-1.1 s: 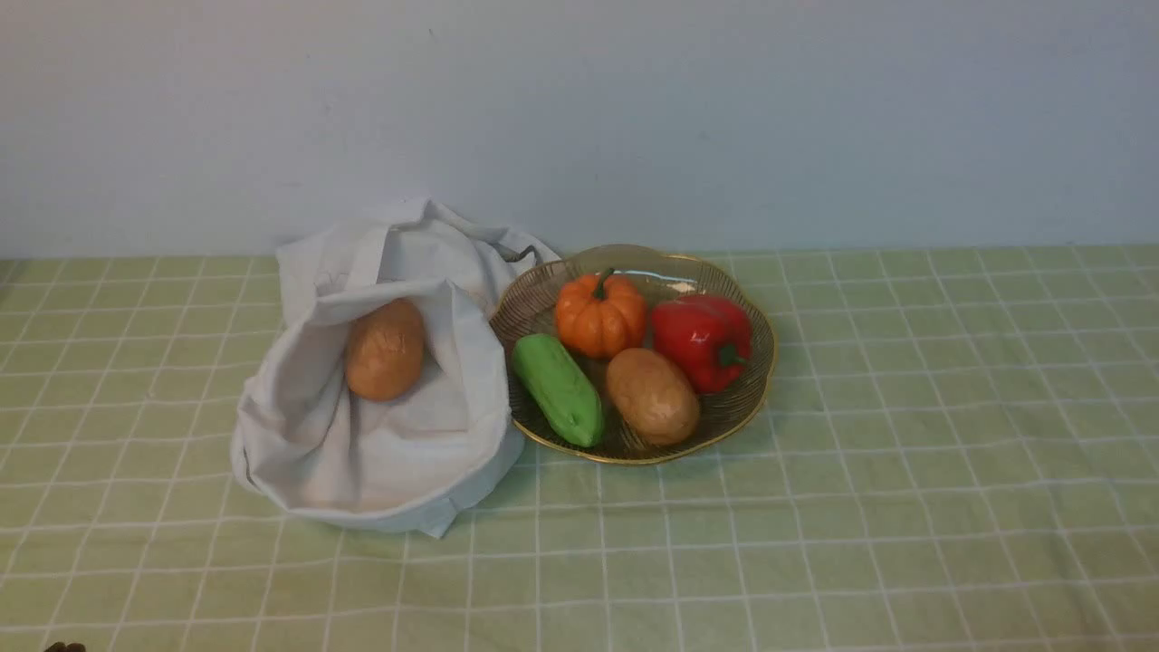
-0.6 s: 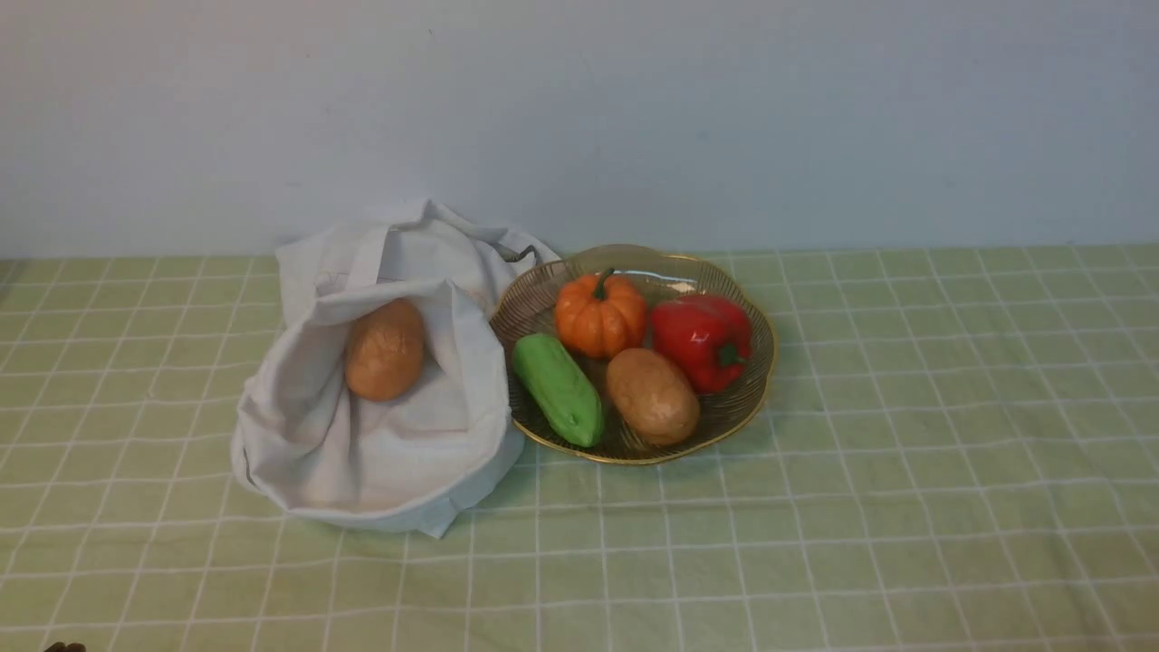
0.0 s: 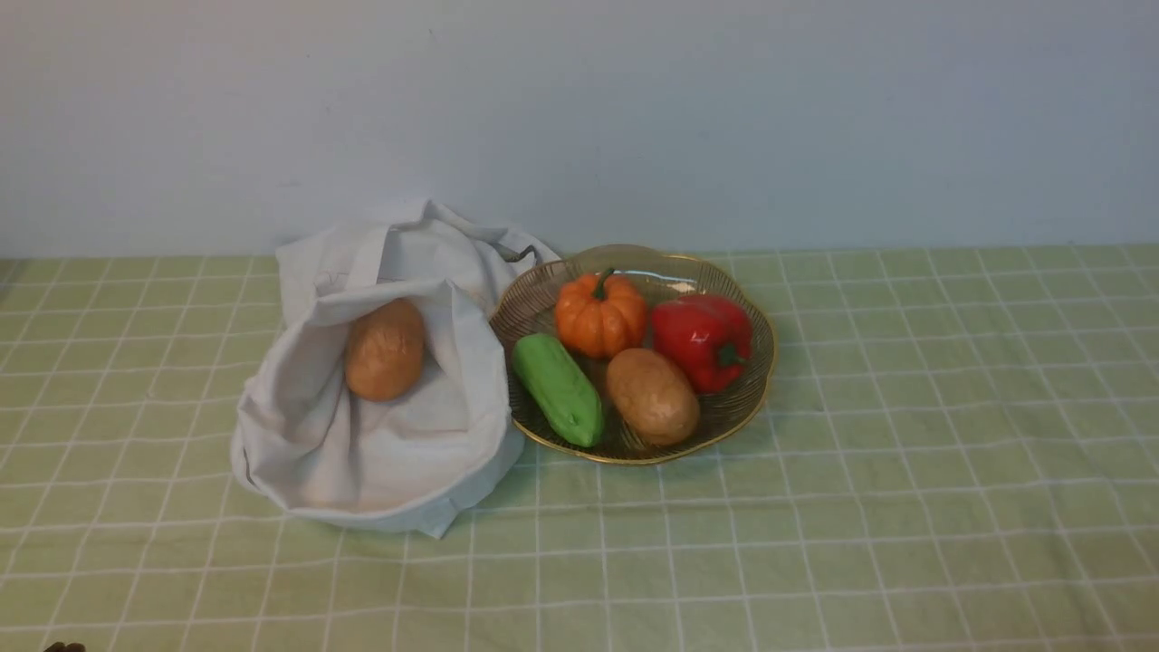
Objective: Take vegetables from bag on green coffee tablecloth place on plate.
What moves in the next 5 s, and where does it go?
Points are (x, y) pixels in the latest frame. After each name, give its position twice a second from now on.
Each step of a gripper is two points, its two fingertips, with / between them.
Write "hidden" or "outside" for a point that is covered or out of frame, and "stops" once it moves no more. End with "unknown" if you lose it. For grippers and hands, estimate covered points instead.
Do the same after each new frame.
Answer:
brown potato: (384, 350) (384, 350) (384, 350) (385, 346) (387, 343) (384, 356) (380, 374) (371, 399) (488, 389) (600, 367) (605, 365)
robot's left gripper: outside outside (143, 606)/(143, 606) (245, 643)/(245, 643) (347, 454)/(399, 459) (356, 357)/(430, 374) (360, 358)/(415, 381) (342, 397)/(399, 423) (498, 383)/(563, 399) (575, 364)/(633, 374) (565, 369)/(648, 374)

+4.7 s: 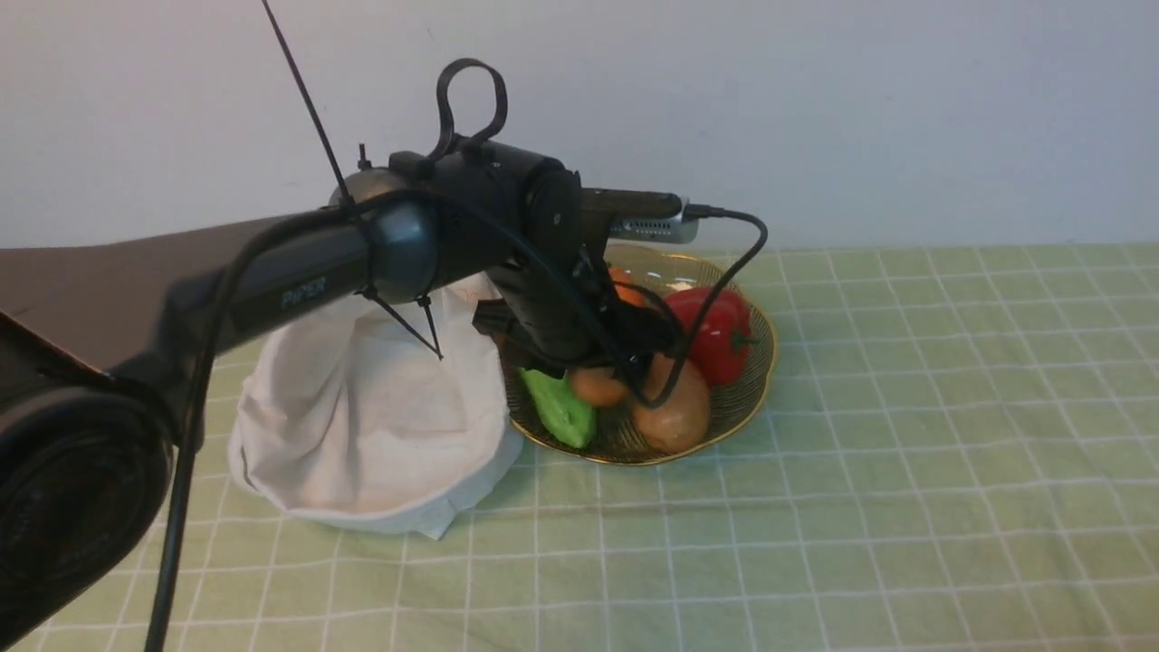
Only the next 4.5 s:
robot's left gripper: (568, 370)/(635, 379) (572, 315)/(660, 319) (557, 213)/(561, 214) (438, 452)/(438, 452) (435, 518)/(435, 518) (421, 542)/(421, 542) (155, 561)/(155, 561) (74, 642)/(74, 642) outside outside

